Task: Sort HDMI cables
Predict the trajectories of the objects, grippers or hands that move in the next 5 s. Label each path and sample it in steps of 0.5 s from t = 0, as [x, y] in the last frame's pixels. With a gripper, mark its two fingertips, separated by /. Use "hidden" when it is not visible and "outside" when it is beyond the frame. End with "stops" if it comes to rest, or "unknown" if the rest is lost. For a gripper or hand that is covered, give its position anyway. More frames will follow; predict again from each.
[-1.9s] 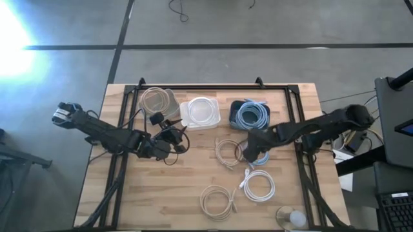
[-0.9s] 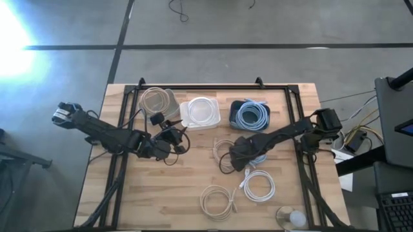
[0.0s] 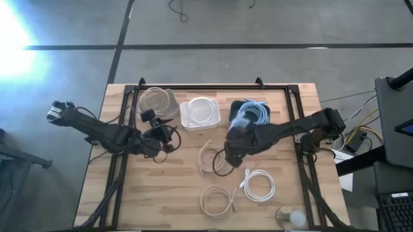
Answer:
coiled blue cable: [241, 130] [251, 105] [254, 107] [255, 109] [254, 111] stops
small coiled beige cable: [211, 158] [211, 158] [211, 158] [211, 158] [211, 158] [211, 158] [210, 158] [209, 160] [197, 150] [195, 150] [192, 148]
robot's left gripper: [173, 118]/[177, 125] [171, 121]/[175, 128] [171, 122]/[175, 129] [171, 122]/[175, 128] [171, 122]/[175, 129] [170, 126]/[174, 133] [179, 141]/[181, 147] [179, 149]/[181, 153] [181, 151]/[182, 154] stops
robot's right gripper: [236, 145]/[237, 144] [242, 120]/[243, 119] [242, 116]/[243, 115] [242, 118]/[246, 115] [228, 118]/[233, 113] [215, 143]/[218, 138] [214, 153]/[217, 149] [211, 151]/[212, 151] [198, 139]/[198, 139] [197, 139]/[197, 139] [192, 137]/[192, 137]

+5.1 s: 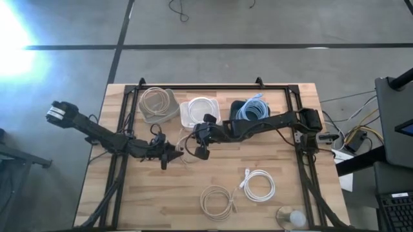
small coiled beige cable: [192, 148] [188, 144] [175, 126] [161, 108] [158, 102] [161, 104] [161, 104] [157, 103] stops
robot's left gripper: [183, 150]/[184, 153] [181, 146]/[181, 147] [162, 128]/[163, 129] [150, 107]/[151, 108] [157, 102]/[158, 103] [160, 106]/[161, 107] [158, 105]/[159, 107] [148, 97]/[152, 102] [144, 88]/[148, 93] [162, 95]/[165, 100] [175, 111]/[175, 116]
robot's right gripper: [193, 138]/[193, 138] [195, 143]/[195, 139] [197, 141]/[198, 136] [197, 140]/[198, 136] [193, 139]/[194, 135] [194, 138]/[195, 133] [195, 138]/[196, 135] [196, 138]/[197, 135] [197, 142]/[198, 138] [208, 168]/[209, 164] [218, 189]/[219, 185]

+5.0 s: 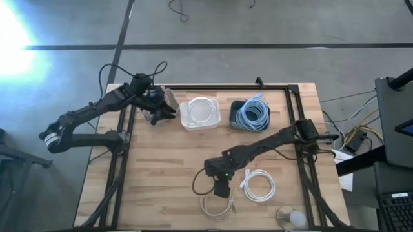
large coiled beige cable: [217, 202] [217, 202] [221, 207] [221, 205] [221, 202] [214, 179] [207, 170] [205, 167] [209, 175] [216, 185] [215, 182]
robot's left gripper: [175, 111]/[175, 116] [175, 115]/[175, 119] [175, 115]/[175, 119] [175, 115]/[175, 119] [175, 114]/[175, 119] [179, 131]/[179, 134] [185, 149]/[185, 151] [186, 153]/[186, 156] stops
robot's right gripper: [218, 189]/[219, 185] [226, 195]/[226, 191] [229, 197]/[229, 193] [226, 201]/[226, 197] [224, 187]/[224, 187] [216, 162]/[216, 162] [211, 156]/[211, 156] [206, 149]/[206, 149] [209, 155]/[209, 155] [214, 170]/[214, 170] [222, 180]/[221, 175]

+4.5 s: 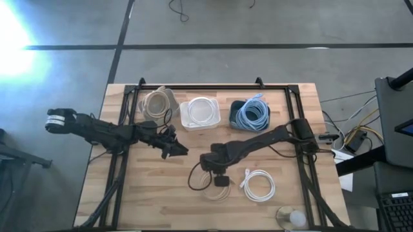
large coiled beige cable: [216, 185] [215, 182] [214, 180] [213, 177] [214, 178] [216, 177] [220, 184] [208, 149] [205, 148] [201, 148] [192, 142]
robot's left gripper: [188, 151]/[188, 153] [188, 151]/[188, 153] [188, 151]/[188, 153] [188, 151]/[187, 154] [188, 151]/[187, 154] [188, 151]/[187, 154] [188, 151]/[187, 154] [189, 150]/[189, 153] [198, 148]/[198, 152] [200, 146]/[201, 148] [193, 141]/[194, 142]
robot's right gripper: [214, 170]/[214, 170] [222, 180]/[221, 175] [223, 179]/[222, 170] [223, 174]/[224, 166] [226, 176]/[231, 169] [223, 177]/[228, 171] [224, 170]/[224, 169] [213, 140]/[214, 138] [209, 138]/[209, 137] [206, 139]/[207, 135] [206, 142]/[209, 136]

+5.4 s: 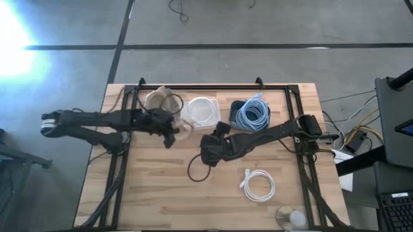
large coiled beige cable: [179, 128] [169, 115] [161, 104] stops
coiled white cable: [258, 186] [258, 186] [258, 186] [258, 186] [258, 186] [258, 186] [258, 186] [258, 185] [258, 185] [258, 184] [239, 180]
robot's left gripper: [180, 130]/[181, 131] [157, 108]/[158, 110] [158, 99]/[159, 100] [158, 107]/[159, 108] [152, 103]/[154, 105] [142, 94]/[147, 98] [155, 96]/[158, 100] [165, 101]/[167, 105] stops
robot's right gripper: [207, 142]/[210, 135] [207, 142]/[210, 135] [207, 143]/[210, 136] [207, 144]/[210, 136] [207, 144]/[210, 137] [208, 153]/[211, 146] [236, 162]/[240, 156] [261, 174]/[265, 168] [259, 177]/[262, 171] [258, 175]/[260, 169] [248, 171]/[248, 170]

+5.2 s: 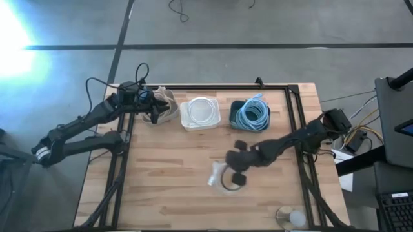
coiled white cable: [226, 178] [201, 124] [202, 120] [202, 115] [202, 111] [199, 111] stops
robot's left gripper: [167, 103]/[169, 106] [167, 103]/[169, 106] [167, 105]/[169, 109] [169, 103]/[171, 107] [174, 107]/[175, 112] [174, 108]/[175, 112] [174, 108]/[175, 112] [170, 109]/[171, 115] [166, 118]/[166, 122] [164, 119]/[165, 123] [159, 119]/[160, 120]
robot's right gripper: [229, 167]/[229, 166] [209, 113]/[209, 113] [215, 100]/[215, 100] [218, 103]/[218, 103] [210, 105]/[210, 105] [206, 106]/[208, 105] [206, 105]/[210, 101] [210, 112]/[212, 107] [227, 127]/[228, 121] [244, 141]/[243, 136] [255, 142]/[254, 137]

